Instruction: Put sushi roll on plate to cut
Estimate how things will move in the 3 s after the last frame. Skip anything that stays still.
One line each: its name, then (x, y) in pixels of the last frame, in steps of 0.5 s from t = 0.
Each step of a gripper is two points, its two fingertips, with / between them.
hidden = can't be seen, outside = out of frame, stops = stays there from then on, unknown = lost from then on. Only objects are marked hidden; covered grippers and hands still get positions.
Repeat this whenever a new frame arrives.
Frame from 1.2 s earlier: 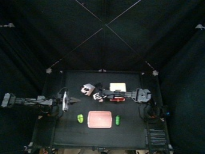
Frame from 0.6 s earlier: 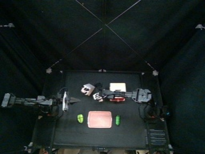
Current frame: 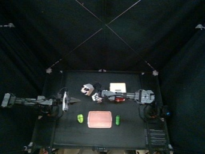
black and white sushi roll: (97, 98) (97, 106) (98, 114) (98, 120) (99, 120) stops
robot's right gripper: (94, 100)/(99, 98) (94, 111)/(99, 108) (95, 118)/(101, 115) (98, 119)/(103, 117) stops

